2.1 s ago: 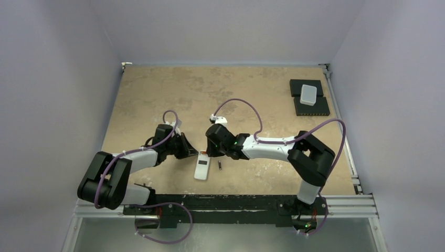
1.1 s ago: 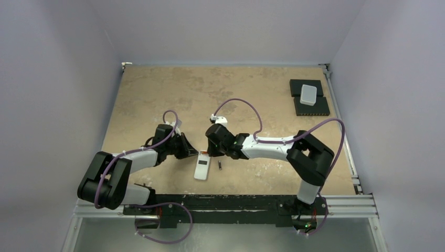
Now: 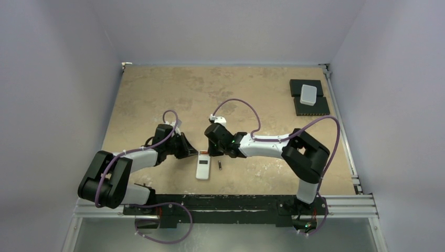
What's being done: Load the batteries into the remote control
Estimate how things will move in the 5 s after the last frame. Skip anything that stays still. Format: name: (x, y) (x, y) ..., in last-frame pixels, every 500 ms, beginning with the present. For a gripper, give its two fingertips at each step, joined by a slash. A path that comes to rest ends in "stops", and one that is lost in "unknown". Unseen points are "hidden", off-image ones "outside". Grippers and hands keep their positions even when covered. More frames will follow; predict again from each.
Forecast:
small battery: (204, 152) (204, 152) (204, 152) hidden hidden hidden (212, 156) (218, 165) (217, 173) (214, 177) (212, 179)
robot's left gripper: (197, 152)/(198, 152) (197, 152)/(198, 152) (197, 152)/(198, 152) (197, 152)/(198, 151) (197, 152)/(198, 152) (197, 152)/(198, 152) (202, 155)/(203, 154) (211, 156)/(212, 156) (218, 163)/(219, 163) (215, 164)/(216, 164) (200, 166)/(204, 166)
robot's right gripper: (208, 152)/(210, 151) (209, 151)/(210, 151) (208, 151)/(210, 151) (207, 152)/(210, 151) (205, 150)/(209, 148) (214, 146)/(219, 144) (230, 157)/(236, 154) (234, 160)/(240, 158) (233, 161)/(240, 159) (230, 162)/(238, 160) (222, 163)/(230, 162)

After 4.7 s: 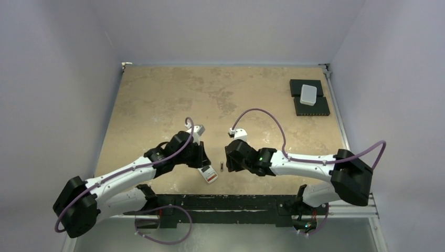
small battery: (222, 166) (222, 166) (222, 166) (223, 167) (222, 169) (213, 173) (212, 175) (211, 178) hidden hidden hidden
robot's left gripper: (209, 162)/(210, 162) (196, 167)/(201, 166) stops
robot's right gripper: (227, 164)/(234, 162) (219, 162)/(226, 160) (218, 162)/(225, 160) (222, 162)/(223, 161) (221, 159)/(221, 159) (212, 167)/(212, 167) (211, 173)/(212, 173) (216, 170)/(217, 170) stops

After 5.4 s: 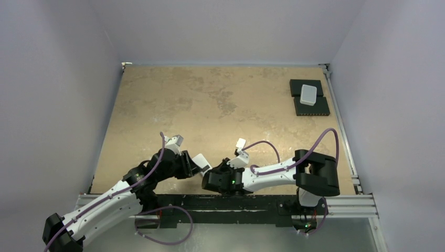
robot's left gripper: (196, 169)/(201, 169) (196, 170)/(201, 169) (196, 170)/(201, 169) (196, 170)/(201, 169) (196, 170)/(201, 169) (196, 176)/(202, 175) (201, 179)/(206, 177) stops
robot's right gripper: (214, 169)/(216, 169) (215, 169)/(217, 170) (214, 168)/(216, 170) (214, 168)/(217, 170) (213, 167)/(218, 168) (209, 160)/(215, 159) (211, 164)/(217, 161) (213, 167)/(216, 164) (214, 172)/(217, 170) stops

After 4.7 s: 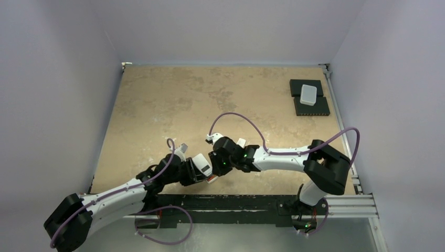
robot's right gripper: (213, 172)/(215, 170) (212, 170)/(214, 169) (212, 171)/(214, 169) (213, 171)/(215, 170) (212, 171)/(214, 169) (213, 171)/(214, 170) (212, 173)/(212, 173) (211, 175)/(212, 175) (214, 175)/(215, 173) (212, 165)/(220, 159) (222, 147)/(237, 137)

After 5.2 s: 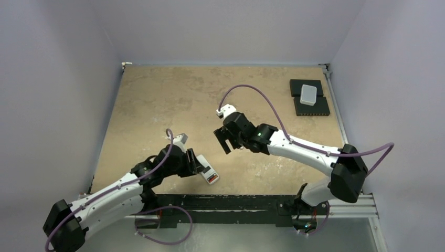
robot's left gripper: (198, 169)/(204, 168) (198, 161)/(205, 161) (199, 163)/(207, 163) (199, 164)/(207, 164) (200, 164)/(207, 164) (200, 164)/(207, 164) (200, 164)/(207, 164) (200, 164)/(207, 164) (199, 163)/(206, 163) (196, 158)/(204, 158) (193, 151)/(202, 150)
robot's right gripper: (225, 144)/(241, 133) (235, 141)/(249, 126) (239, 149)/(248, 132) (241, 152)/(249, 136) (238, 148)/(246, 134) (240, 150)/(247, 137) (241, 149)/(247, 138) (241, 148)/(246, 140) (239, 149)/(244, 141) (228, 154)/(234, 145) (227, 172)/(232, 162)

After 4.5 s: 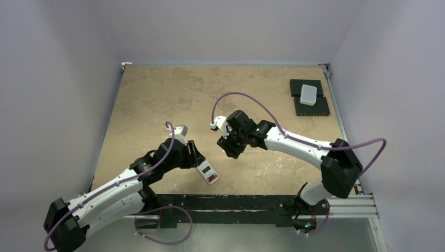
robot's left gripper: (196, 158)/(204, 158) (193, 151)/(202, 150) (195, 157)/(204, 156) (197, 160)/(205, 159) (197, 164)/(204, 163) (196, 167)/(204, 166) (193, 168)/(202, 167) stops
robot's right gripper: (228, 154)/(233, 145) (227, 172)/(232, 163) (226, 182)/(232, 173) (226, 187)/(232, 177) (224, 186)/(230, 177) (226, 187)/(231, 176) (227, 184)/(231, 173) stops

